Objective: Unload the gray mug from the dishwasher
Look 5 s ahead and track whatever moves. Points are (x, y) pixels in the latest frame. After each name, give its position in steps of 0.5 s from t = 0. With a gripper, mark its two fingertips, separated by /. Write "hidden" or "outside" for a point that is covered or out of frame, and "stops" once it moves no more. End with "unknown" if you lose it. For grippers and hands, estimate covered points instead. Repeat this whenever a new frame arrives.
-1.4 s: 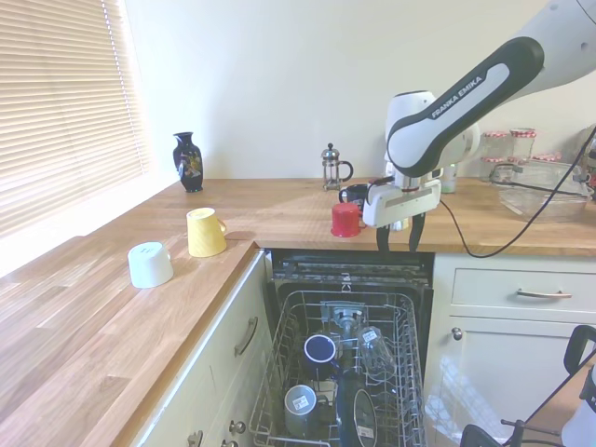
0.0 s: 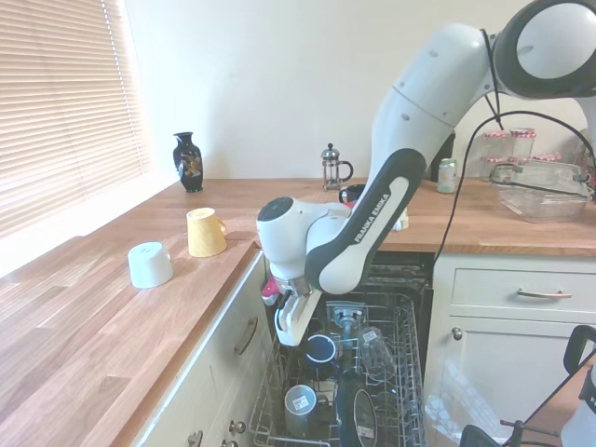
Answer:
gray mug: (302, 411) (302, 411) (302, 411) (302, 411) (302, 411) (302, 411) (302, 411) (300, 409) (298, 409) (297, 408) (292, 395)
robot gripper: (305, 359)/(319, 338) (312, 379)/(321, 358) (315, 394)/(321, 371) (317, 403)/(321, 378) (319, 411)/(322, 385) (322, 415)/(322, 390) (325, 419)/(323, 395) (323, 414)/(322, 402) (322, 412)/(321, 407) (320, 413)/(319, 409) (316, 401)/(316, 397)

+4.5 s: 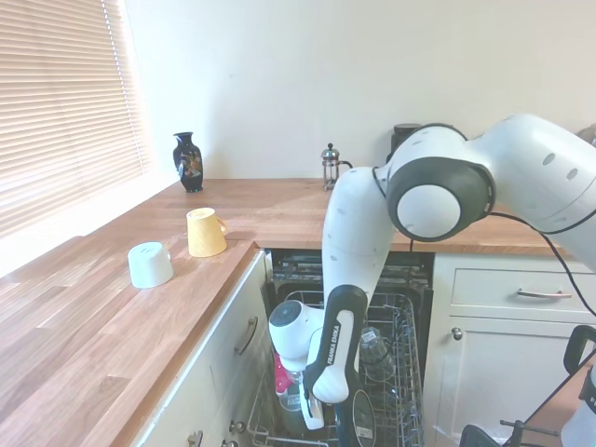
gray mug: (297, 408) (292, 395) (286, 375) (286, 329) (285, 280) (280, 240) (288, 226) (295, 211) (300, 216) stops
robot gripper: (320, 413)/(319, 409) (316, 401)/(316, 397) (310, 385)/(311, 380) (307, 341)/(310, 336) (304, 297)/(308, 291) (295, 264)/(301, 256) (301, 245)/(307, 240) (307, 226)/(313, 223) (311, 231)/(317, 227) stops

